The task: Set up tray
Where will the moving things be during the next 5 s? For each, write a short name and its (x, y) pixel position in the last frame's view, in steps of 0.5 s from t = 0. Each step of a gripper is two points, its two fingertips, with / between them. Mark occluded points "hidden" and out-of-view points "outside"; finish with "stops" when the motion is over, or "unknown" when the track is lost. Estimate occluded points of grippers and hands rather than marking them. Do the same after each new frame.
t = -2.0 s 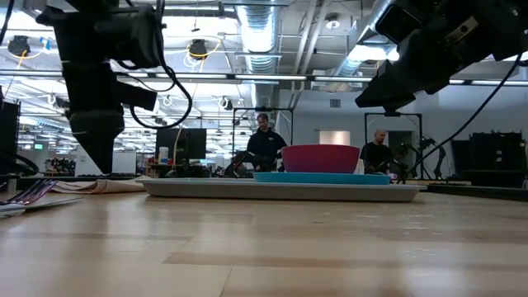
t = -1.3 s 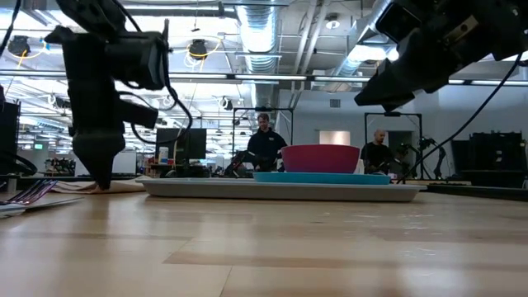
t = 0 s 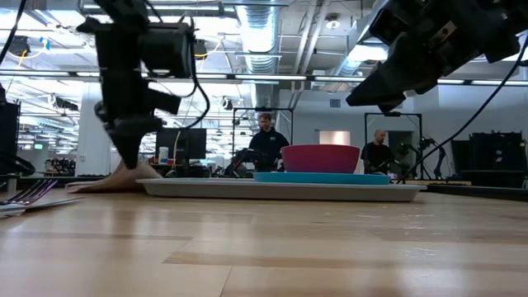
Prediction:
beige cloth napkin: (118, 180) (145, 178) (172, 176) (193, 177) (210, 179) (213, 179) stops
robot's left gripper: (132, 167)/(132, 167) (182, 150)/(182, 150) (204, 182)/(204, 182) (229, 178)/(229, 178) (225, 179)/(227, 180) (230, 136)/(236, 135) (186, 80)/(184, 68) (148, 49)/(137, 33) (121, 71)/(101, 54) (100, 44)/(65, 23) (60, 53)/(7, 23)
robot's right gripper: (347, 101)/(343, 107) (345, 97)/(341, 102) (340, 87)/(336, 93) (331, 87)/(328, 92) (333, 89)/(330, 95) (339, 99)/(335, 104) (370, 107)/(362, 113) (404, 50)/(394, 60) (392, 23)/(385, 33) outside outside

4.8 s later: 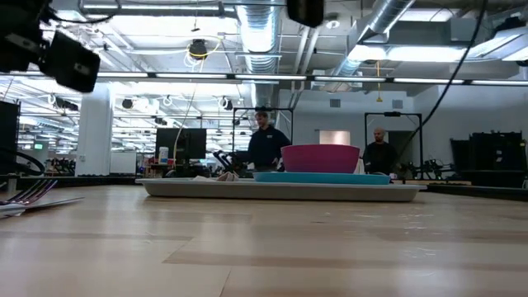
robot's left gripper: (76, 43)/(28, 18) (55, 55)/(3, 22) (101, 38)/(70, 9) (123, 48)/(107, 23) (128, 38)/(115, 13) (131, 49)/(121, 25) (131, 63)/(124, 41) (132, 43)/(124, 21) (135, 82)/(139, 64) (130, 77)/(140, 58) (56, 110)/(72, 103)
robot's right gripper: outside (245, 6)/(247, 17) outside outside (505, 7)/(481, 18) (432, 74)/(422, 79) (410, 97)/(405, 101) stops

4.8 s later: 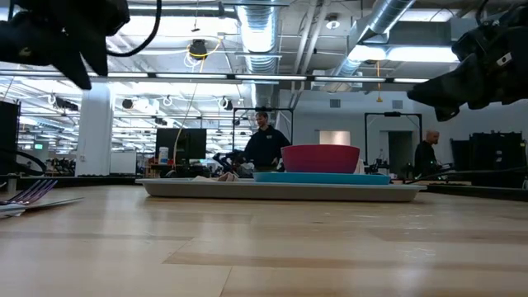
metal fork: (20, 197) (20, 197) (20, 197) (20, 197) (20, 197) (20, 197) (20, 197) (21, 197) (23, 195) (57, 163) (143, 111)
robot's left gripper: (92, 90)/(104, 79) (2, 132)/(25, 129) outside/(26, 146) outside outside outside outside outside outside (12, 147)/(13, 147) (161, 111)/(161, 111)

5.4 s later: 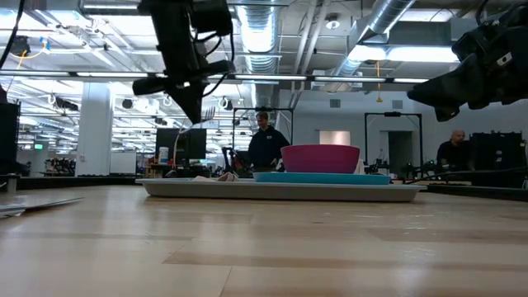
metal fork: (196, 123) (198, 150) (199, 177) stops
robot's left gripper: (198, 124)/(198, 124) (195, 162)/(195, 162) (198, 180)/(198, 180) (186, 180)/(194, 180) (217, 124)/(225, 123) (157, 65)/(168, 63) outside outside outside outside outside

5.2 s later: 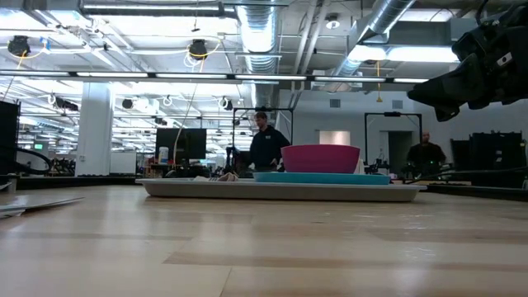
spoon with teal handle: (3, 186) (7, 187) (32, 191) (45, 193) (46, 193) (46, 193) (46, 193) (49, 193) (50, 194) (51, 195) (107, 145)
robot's left gripper: outside outside outside (15, 175)/(15, 175) (56, 165)/(59, 166) (44, 163)/(58, 170) (14, 177)/(25, 183) (27, 191)/(38, 196) (23, 208)/(36, 212) (36, 209)/(38, 210) (130, 145)/(132, 145)

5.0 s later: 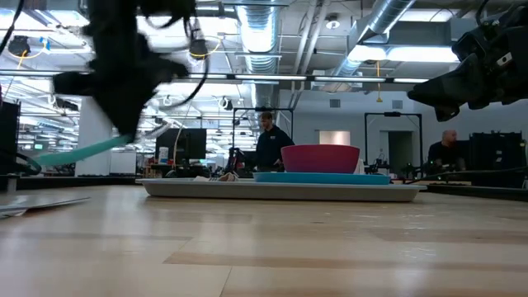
spoon with teal handle: (107, 145) (198, 112) (204, 133) (211, 154) (215, 172) (210, 178) stops
robot's left gripper: (130, 145)/(132, 145) (205, 112)/(207, 111) (224, 138)/(225, 138) (217, 159)/(218, 158) (219, 174)/(220, 174) (212, 185)/(215, 184) (218, 174)/(230, 171) (227, 87)/(239, 81) (145, 38)/(166, 27) (42, 94)/(78, 84) outside/(5, 186)

